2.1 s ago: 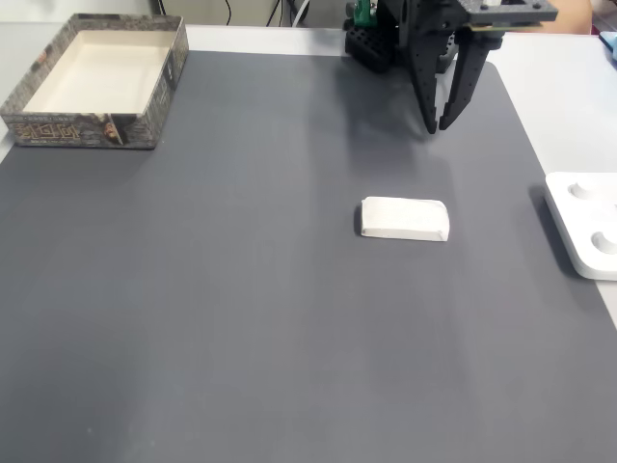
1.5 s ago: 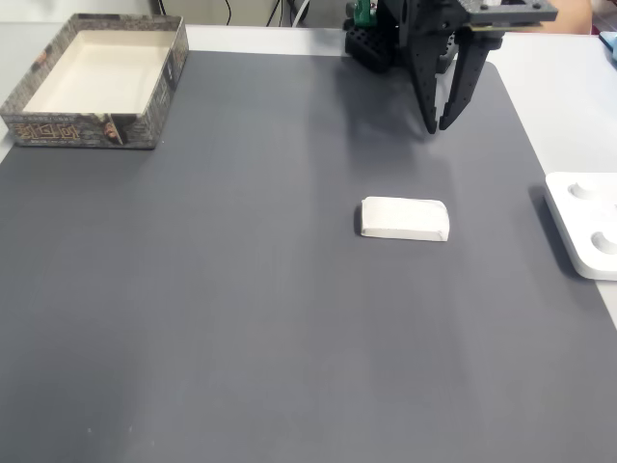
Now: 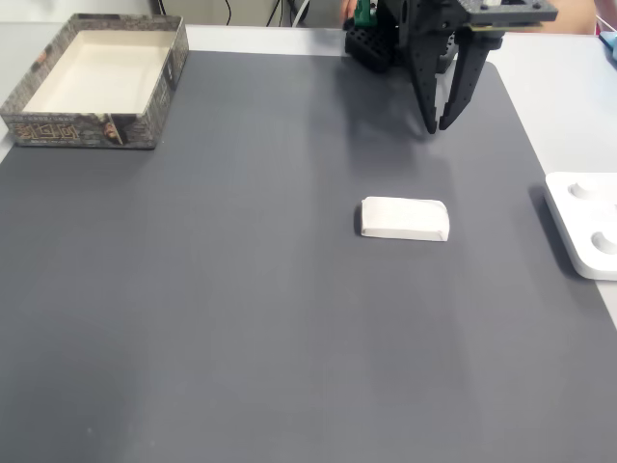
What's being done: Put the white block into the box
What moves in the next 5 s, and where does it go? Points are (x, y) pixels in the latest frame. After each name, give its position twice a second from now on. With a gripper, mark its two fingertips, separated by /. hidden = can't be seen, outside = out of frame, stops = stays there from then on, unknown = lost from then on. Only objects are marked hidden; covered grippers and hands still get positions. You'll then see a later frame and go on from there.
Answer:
black gripper: (432, 133)/(442, 129) (426, 125)/(436, 121) (418, 123)/(429, 120) (406, 131)/(418, 128) (402, 165)/(415, 163) (404, 187)/(417, 184) (408, 185)/(421, 182) (415, 188)/(424, 182) (417, 190)/(420, 179) (418, 193)/(418, 176) (411, 199)/(409, 168)

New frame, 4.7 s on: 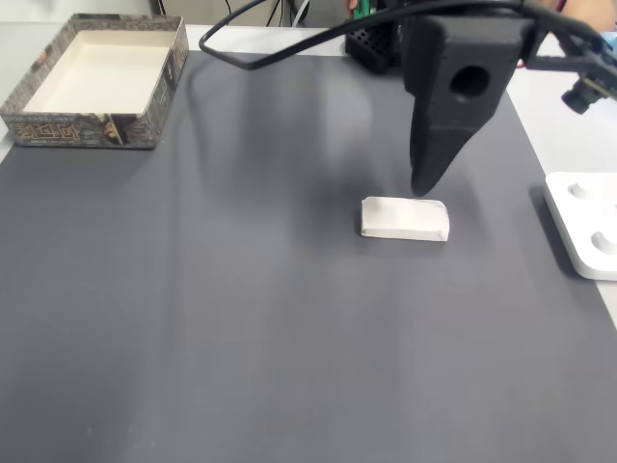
white block: (405, 219) (405, 219) (405, 219) (405, 219) (405, 219) (405, 219) (405, 219) (405, 219) (405, 221) (386, 187) (355, 129)
black gripper: (418, 197)/(416, 175) (406, 201)/(404, 164) (406, 217)/(404, 168) (406, 231)/(404, 172) (405, 235)/(402, 177) (404, 246)/(400, 176) (402, 246)/(399, 182) (402, 242)/(399, 197) (402, 243)/(400, 200) (380, 205)/(387, 170) (342, 142)/(365, 117)

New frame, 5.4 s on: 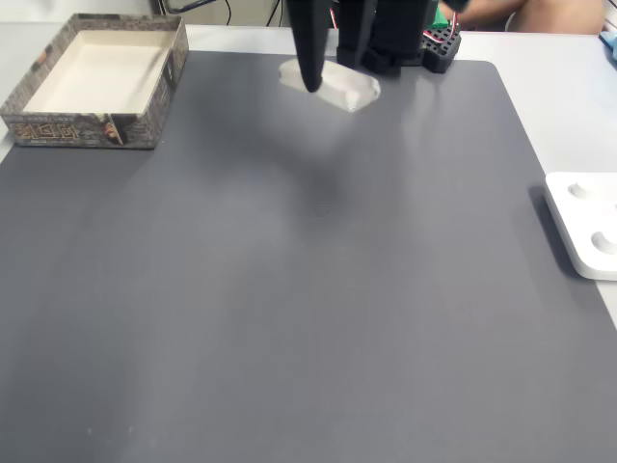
white block: (331, 83) (272, 47) (180, 6) (119, 23) (102, 55) (97, 80) (105, 89) stops
black gripper: (312, 92)/(348, 74) (246, 48)/(295, 43) (156, 4)/(205, 11) (100, 14)/(144, 29) (83, 48)/(125, 61) (79, 75)/(119, 86) (87, 86)/(128, 95) (84, 87)/(139, 93) (68, 72)/(148, 78) (54, 38)/(143, 55) (100, 16)/(169, 34)

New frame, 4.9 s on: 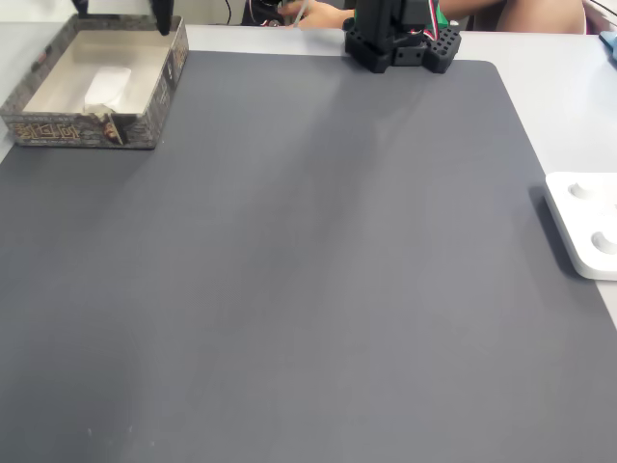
black gripper: (84, 16)/(165, 35) (179, 24)/(208, 34) (316, 59)/(328, 56) (406, 78)/(419, 76) (423, 99)/(435, 95) (434, 117)/(445, 113) (424, 125)/(434, 121) (418, 130)/(429, 126) stops

